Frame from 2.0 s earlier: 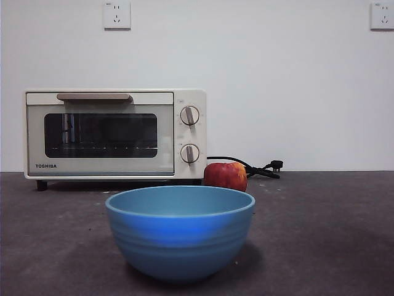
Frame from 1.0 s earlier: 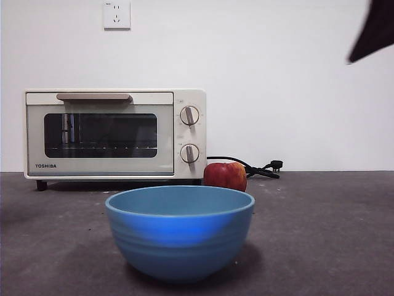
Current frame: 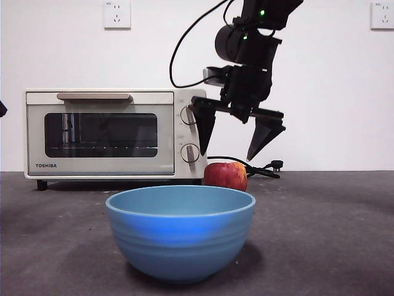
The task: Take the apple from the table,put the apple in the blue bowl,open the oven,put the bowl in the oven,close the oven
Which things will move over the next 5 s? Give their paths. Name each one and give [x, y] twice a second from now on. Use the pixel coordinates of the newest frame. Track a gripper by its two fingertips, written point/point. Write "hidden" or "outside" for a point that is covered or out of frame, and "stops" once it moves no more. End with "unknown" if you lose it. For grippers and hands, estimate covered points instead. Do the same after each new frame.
red apple: [225, 179] [227, 180] [228, 160] [198, 58] [182, 135] [178, 199] [180, 210] [181, 215] [181, 219] stops
left gripper: [5, 113]/[7, 110] [5, 114]/[7, 110] [4, 114]/[6, 111] outside outside outside outside outside outside [43, 65]/[45, 62] [85, 72]/[87, 70]
right gripper: [203, 155]/[248, 161] [202, 182]/[247, 183] [205, 161]/[248, 161] [168, 53]/[229, 58] [140, 138]/[217, 128] [130, 209]/[210, 195] [131, 222]/[209, 210] [130, 222]/[213, 211] [137, 127]/[212, 133] [283, 69]/[307, 74] [385, 94]/[390, 96]

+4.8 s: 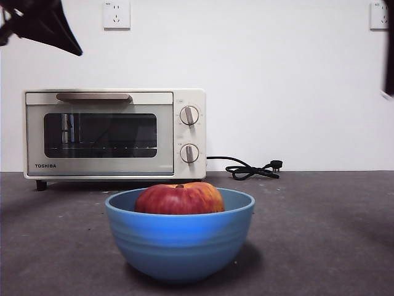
oven door with glass window: [100, 134] [100, 134] [97, 134] [95, 135] [90, 138] [85, 148] [80, 172] [79, 183] stops
left gripper: [79, 55]/[82, 53] [91, 92]/[93, 91] [86, 96]/[89, 95] [82, 100]/[84, 98] [73, 108]/[76, 106] [62, 131]/[66, 130] [56, 170]/[61, 168] [48, 139]/[53, 137] outside outside outside
right gripper: [385, 94]/[390, 96] outside outside [388, 86]/[390, 90] [388, 86]/[391, 90] [388, 86]/[391, 89] [389, 85]/[392, 89] [345, 75]/[349, 79] [267, 118]/[292, 129] [230, 187]/[264, 195] [231, 207]/[248, 208]

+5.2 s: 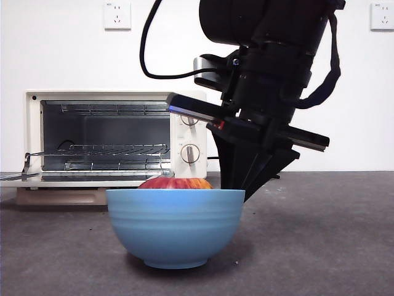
red apple: [175, 213] [125, 73] [93, 98] [134, 120] [137, 119] [135, 129] [134, 130] [127, 131] stops
blue bowl: [175, 227] [124, 78] [92, 103] [132, 125] [135, 124] [132, 133] [132, 134] [126, 136] stops
right gripper: [233, 204]/[241, 204] [171, 80]/[173, 84] [128, 98]/[130, 103] [162, 120]/[164, 124] [163, 119]/[165, 123] [161, 131]/[163, 135] [160, 131]/[163, 135] [148, 125]/[165, 133] [152, 116]/[169, 120] [157, 82]/[175, 85] [135, 44]/[145, 46]

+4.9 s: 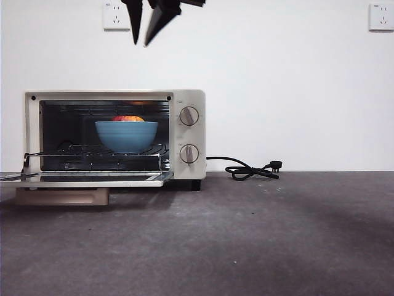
blue bowl: [127, 136] [127, 136] [127, 136] [127, 136] [127, 136] [127, 136] [127, 136] [130, 131] [134, 130] stops
oven door with glass window: [79, 183] [79, 183] [79, 183] [79, 183] [79, 183] [79, 183] [79, 182] [82, 165] [91, 145] [100, 134] [100, 134]
left gripper: outside outside outside outside outside outside outside outside outside [48, 85]/[50, 83] [66, 60]/[67, 58]

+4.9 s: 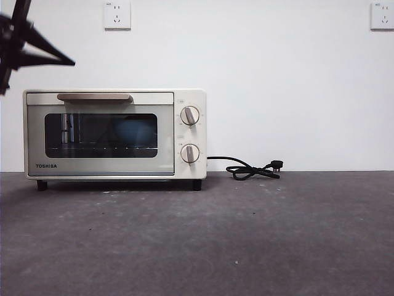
left gripper: [74, 65]/[75, 63] [34, 40]/[38, 37] outside outside outside outside outside outside outside outside outside

